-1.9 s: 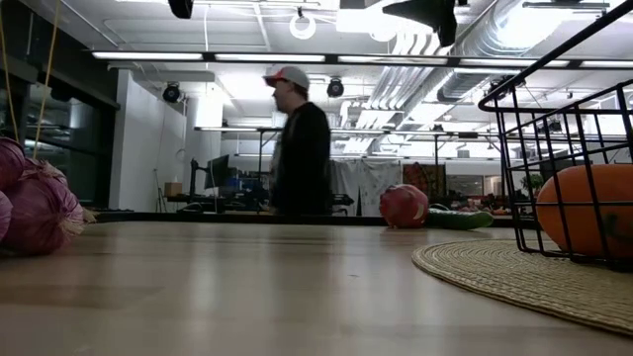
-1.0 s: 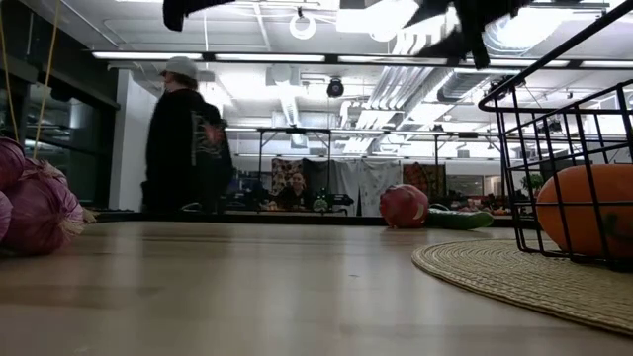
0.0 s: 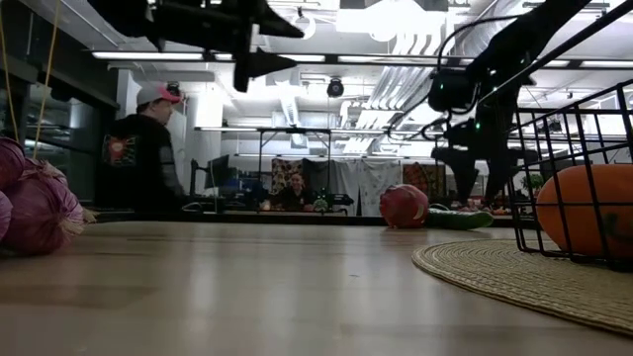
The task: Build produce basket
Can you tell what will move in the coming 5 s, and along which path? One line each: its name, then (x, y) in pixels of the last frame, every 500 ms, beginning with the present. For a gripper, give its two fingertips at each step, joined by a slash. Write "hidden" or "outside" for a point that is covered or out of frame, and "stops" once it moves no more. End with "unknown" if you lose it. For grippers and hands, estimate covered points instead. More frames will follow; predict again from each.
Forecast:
green cucumber: (457, 220) (459, 220) (469, 208) (465, 138) (439, 38) (435, 6) hidden hidden hidden hidden hidden
robot's left gripper: (293, 61)/(301, 37) (311, 53)/(320, 24) (315, 25)/outside outside outside outside outside outside outside outside (264, 7)/outside
robot's right gripper: (462, 200)/(486, 199) (462, 226)/(482, 221) (489, 219)/(494, 217) (491, 152)/(497, 153) (431, 27)/(433, 37) outside outside outside outside outside/(586, 45) (420, 35)/(425, 62)

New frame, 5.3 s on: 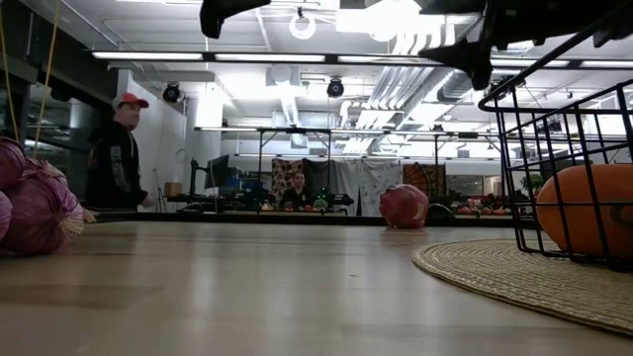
red-yellow mango: hidden hidden hidden hidden hidden hidden hidden hidden (5, 81) (119, 47) (259, 15)
bunch of red onions: (33, 201) (33, 201) (33, 201) (33, 201) (33, 201) (33, 201) (33, 201) (41, 200) (48, 201) stops
robot's left gripper: (270, 1)/outside outside (289, 1)/outside (256, 29)/outside outside outside outside outside outside (168, 33)/(184, 14) outside
robot's right gripper: (418, 17)/(417, 53) outside/(416, 28) outside/(416, 29) outside/(416, 31) (417, 7)/(416, 39) (417, 7)/(416, 39) (417, 6)/(416, 39) (417, 7)/(416, 39) (417, 7)/(416, 39) outside/(416, 23) outside/(404, 24)

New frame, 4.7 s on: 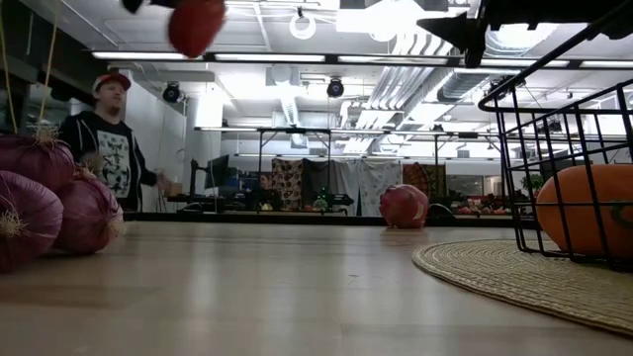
red-yellow mango: (196, 25) (301, 9) (308, 7) (315, 6) (321, 4) (370, 3) hidden hidden hidden (623, 36) hidden
robot's left gripper: (204, 17)/(218, 3) outside outside outside outside outside outside outside outside outside outside
robot's right gripper: outside/(415, 22) outside/(389, 17) outside/(354, 17) outside/(332, 17) outside/(324, 9) outside/(363, 6) outside outside outside outside outside

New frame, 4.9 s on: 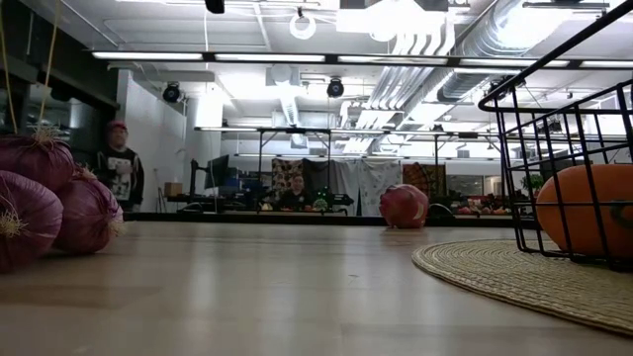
robot's left gripper: outside outside outside outside outside outside (265, 4)/outside (264, 13)/outside stops
robot's right gripper: outside outside outside outside outside outside/(503, 20) outside/(443, 13) outside/(435, 24) outside/(433, 32) (423, 100)/(459, 120) (397, 163)/(429, 180)

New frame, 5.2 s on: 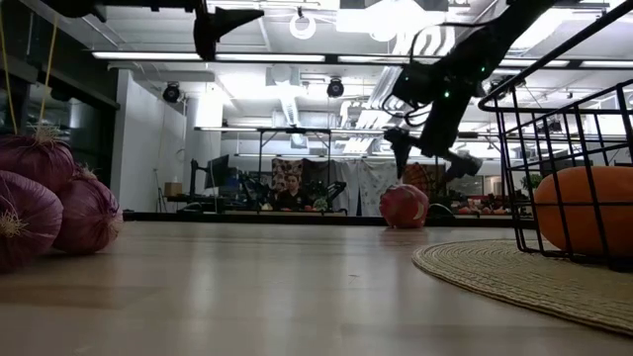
pink dragon fruit: (404, 206) (401, 207) (399, 169) (391, 41) (386, 12) (386, 9) (386, 9) (458, 1) hidden hidden hidden
robot's left gripper: (265, 14)/outside (263, 7)/outside (262, 7)/outside (266, 4)/outside outside (264, 5)/outside outside (267, 2)/outside (265, 7)/outside (264, 9)/outside (264, 14)/outside
robot's right gripper: (401, 176)/(433, 192) (392, 200)/(422, 217) (398, 168)/(420, 176) outside/(398, 23) outside/(397, 9) outside/(394, 2) outside/(394, 2) outside outside outside outside

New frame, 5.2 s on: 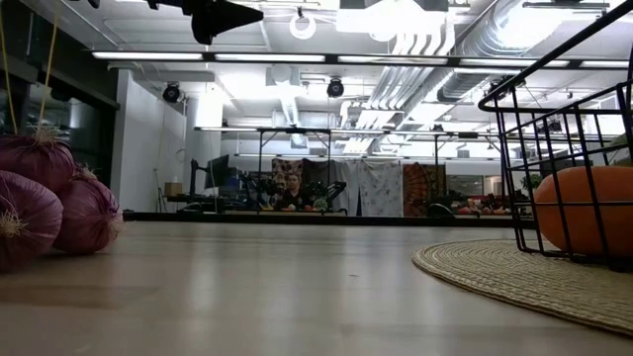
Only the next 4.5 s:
green cucumber: (620, 150) (621, 161) (602, 158) stops
robot's left gripper: (264, 15)/outside (264, 16)/outside (264, 16)/outside (264, 12)/outside (266, 1)/outside outside outside stops
robot's right gripper: outside outside outside/(617, 7) outside/(511, 39) outside/(448, 10) outside/(411, 20) outside/(410, 10) outside/(411, 8) outside/(411, 7) outside/(411, 2)

